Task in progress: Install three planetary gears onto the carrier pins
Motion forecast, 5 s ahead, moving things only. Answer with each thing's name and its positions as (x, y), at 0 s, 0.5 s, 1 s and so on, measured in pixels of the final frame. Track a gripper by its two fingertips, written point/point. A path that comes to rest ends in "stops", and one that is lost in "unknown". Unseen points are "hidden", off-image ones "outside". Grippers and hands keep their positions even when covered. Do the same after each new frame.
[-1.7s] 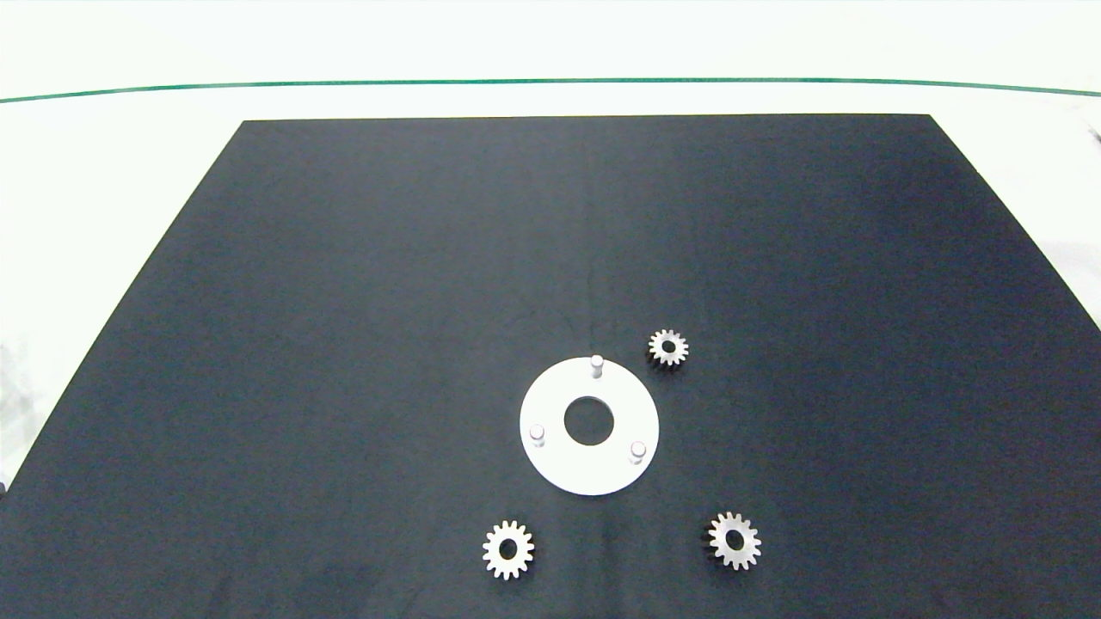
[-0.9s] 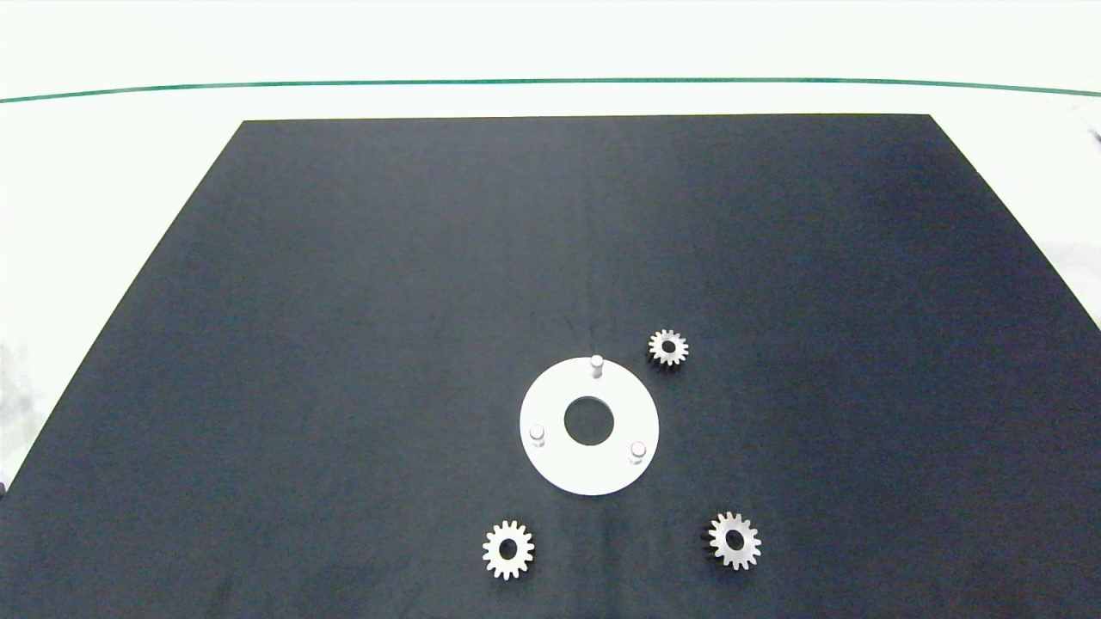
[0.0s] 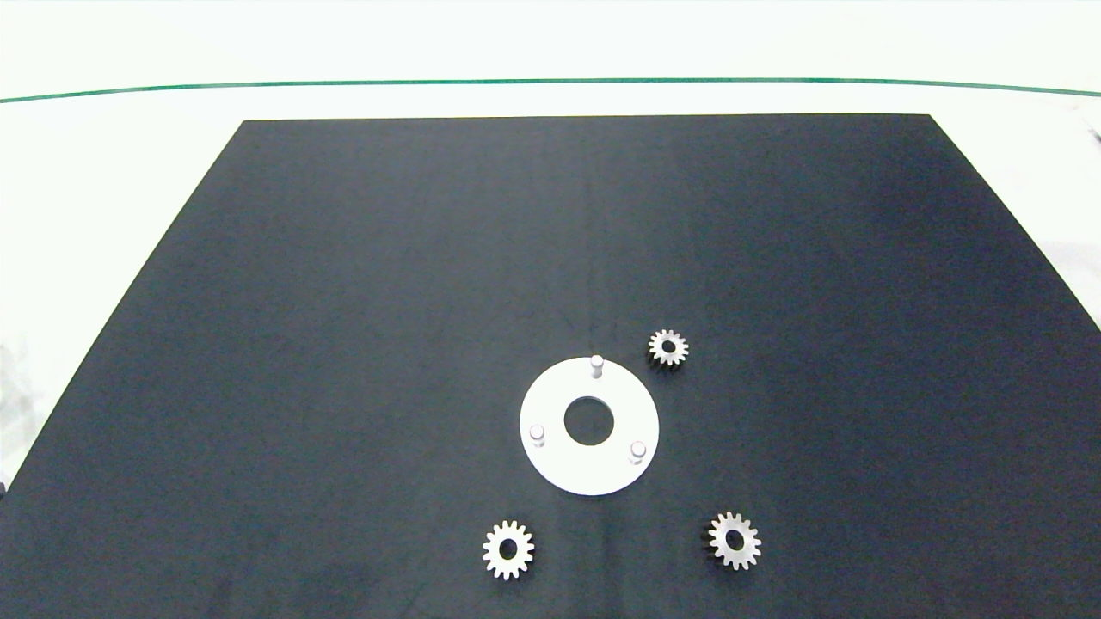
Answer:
left gripper: outside outside outside (100, 405)/(96, 417) (120, 428)/(115, 442) (116, 429)/(111, 443) (114, 431)/(108, 445) (110, 433)/(105, 448) (102, 434)/(97, 449) stops
right gripper: outside outside outside (942, 557)/(1012, 458) (802, 578)/(855, 466) (751, 586)/(795, 478) (712, 594)/(742, 492) (705, 600)/(716, 506) stops

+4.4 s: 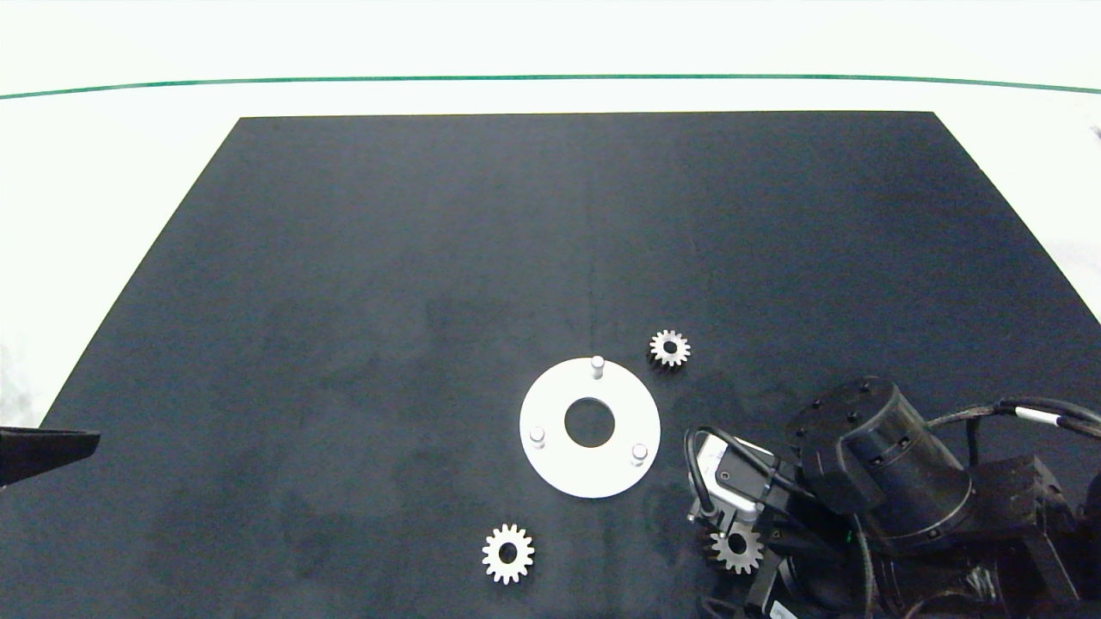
small metal gear: (735, 543) (735, 543) (735, 543) (735, 543) (734, 542) (736, 543) (730, 500) (703, 449) (668, 436) (652, 442) (647, 447)
right gripper: (702, 604)/(710, 511) (705, 597)/(713, 512) (709, 591)/(715, 514) (710, 580)/(718, 517) (707, 569)/(719, 520) (710, 567)/(722, 522) (703, 523)/(718, 480) (675, 472)/(692, 428) (643, 459)/(661, 415) (628, 465)/(646, 422) (623, 470)/(640, 426)

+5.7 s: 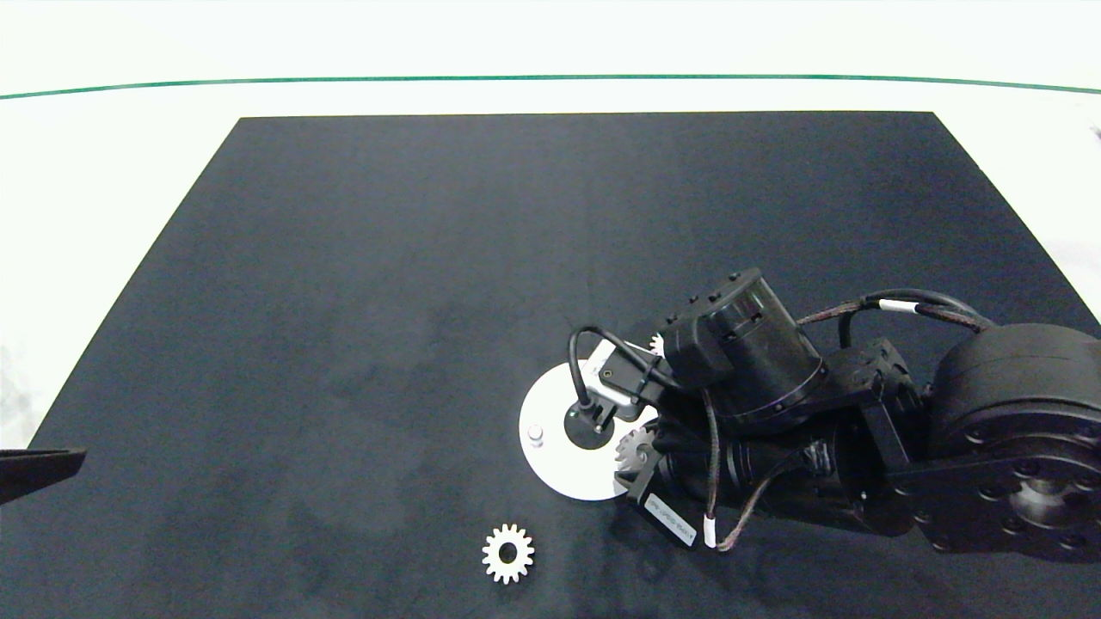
right gripper: (616, 476)/(633, 432) (617, 479)/(635, 433) (614, 495)/(640, 425) (620, 467)/(655, 386) (635, 408)/(673, 340) (645, 362)/(685, 306) (638, 367)/(678, 313) (637, 366)/(677, 318) (640, 363)/(678, 322) (645, 359)/(680, 323) (649, 355)/(681, 325)

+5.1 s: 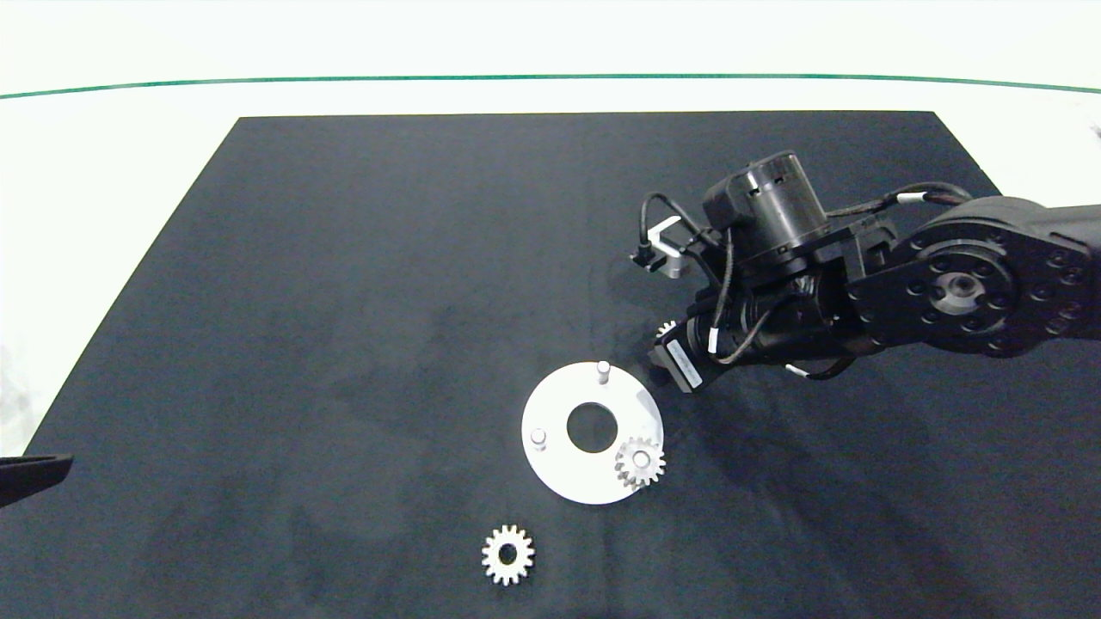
small metal gear: (674, 340) (639, 333) (607, 350) (602, 355) (602, 362) (601, 370) stops
left gripper: (72, 457)/(67, 471) (72, 458)/(67, 471) (72, 459)/(67, 473) (72, 459)/(67, 473) (74, 459)/(69, 473) (73, 460)/(67, 474) (55, 492)/(50, 505) (71, 567)/(66, 580) (88, 499)/(83, 507) (279, 474)/(362, 577) (370, 524)/(432, 612)
right gripper: (650, 354)/(681, 325) (613, 349)/(646, 316) (581, 365)/(613, 334) (576, 370)/(609, 339) (576, 376)/(609, 346) (573, 382)/(616, 345) (606, 403)/(663, 343) (792, 473)/(870, 388) (946, 473)/(1041, 382) (980, 437)/(1078, 346) (998, 423)/(1098, 334)

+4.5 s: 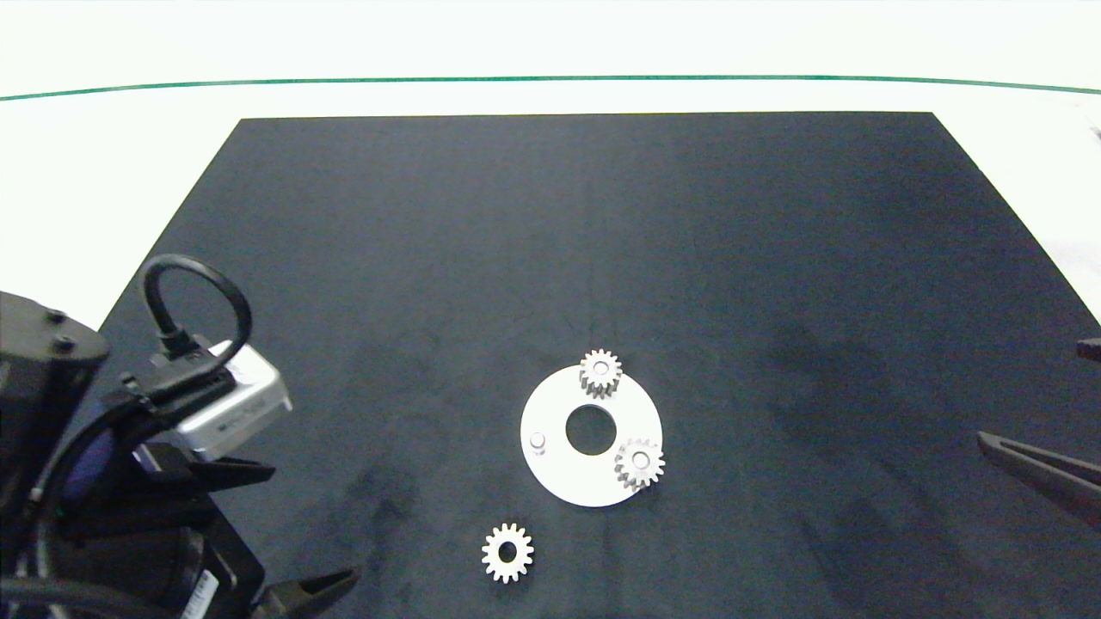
small metal gear: (507, 552) (507, 552) (507, 552) hidden hidden hidden hidden hidden hidden hidden (511, 472)
left gripper: (273, 471)/(358, 574) (364, 521)/(427, 610) (441, 538)/(484, 617) (477, 532)/(527, 612) (485, 530)/(537, 605) (487, 528)/(538, 601) (485, 524)/(535, 592) (491, 532)/(529, 582) (493, 532)/(525, 576) (479, 503)/(514, 550) (497, 452)/(537, 497)
right gripper: (979, 438)/(1077, 347) (997, 424)/(1096, 334) (1008, 420)/(1099, 331) (1010, 420)/(1099, 330) (1010, 420)/(1099, 330) (1012, 421)/(1099, 332) (1079, 414)/(1099, 327) (1022, 422)/(1099, 332) (1003, 426)/(1099, 335) stops

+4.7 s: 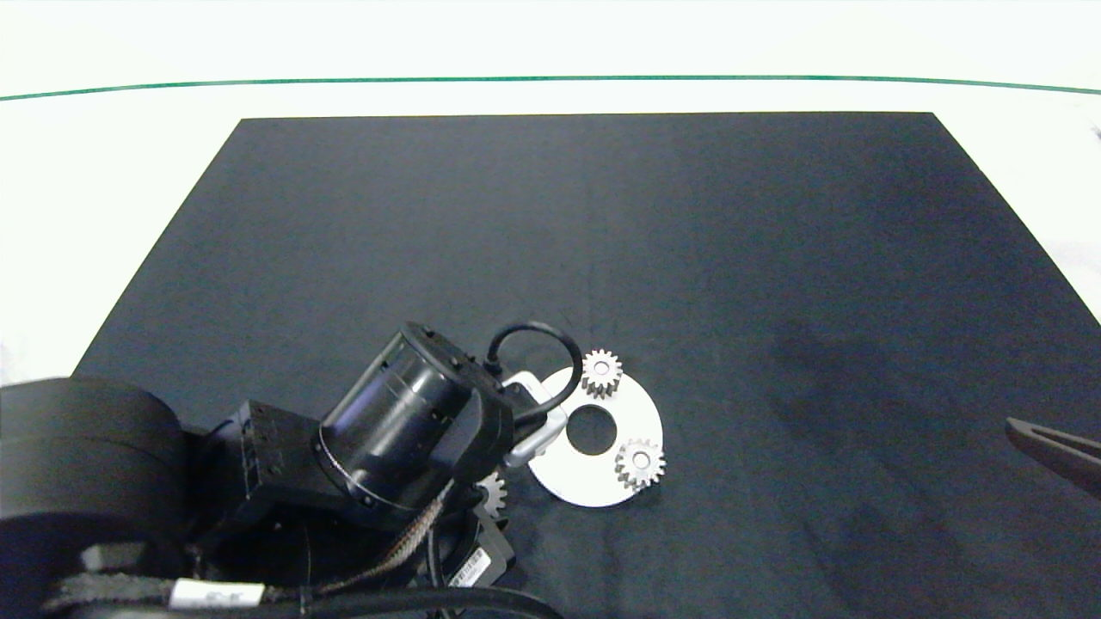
small metal gear: (480, 497) (538, 450) (546, 442) (543, 440) (541, 443) (540, 440) (539, 436) (538, 434) (538, 438) stops
left gripper: (468, 476)/(504, 524) (523, 431)/(565, 473) (530, 424)/(573, 464) (528, 423)/(571, 463) (525, 426)/(568, 465) (524, 423)/(567, 463) (523, 419)/(566, 460) (523, 417)/(566, 459) (522, 421)/(565, 462) stops
right gripper: (1006, 425)/(1099, 335) (1005, 428)/(1099, 337) (997, 431)/(1094, 338) (992, 434)/(1088, 340) (988, 438)/(1085, 342) (991, 439)/(1087, 342) (995, 440)/(1091, 341) (999, 440)/(1095, 340) stops

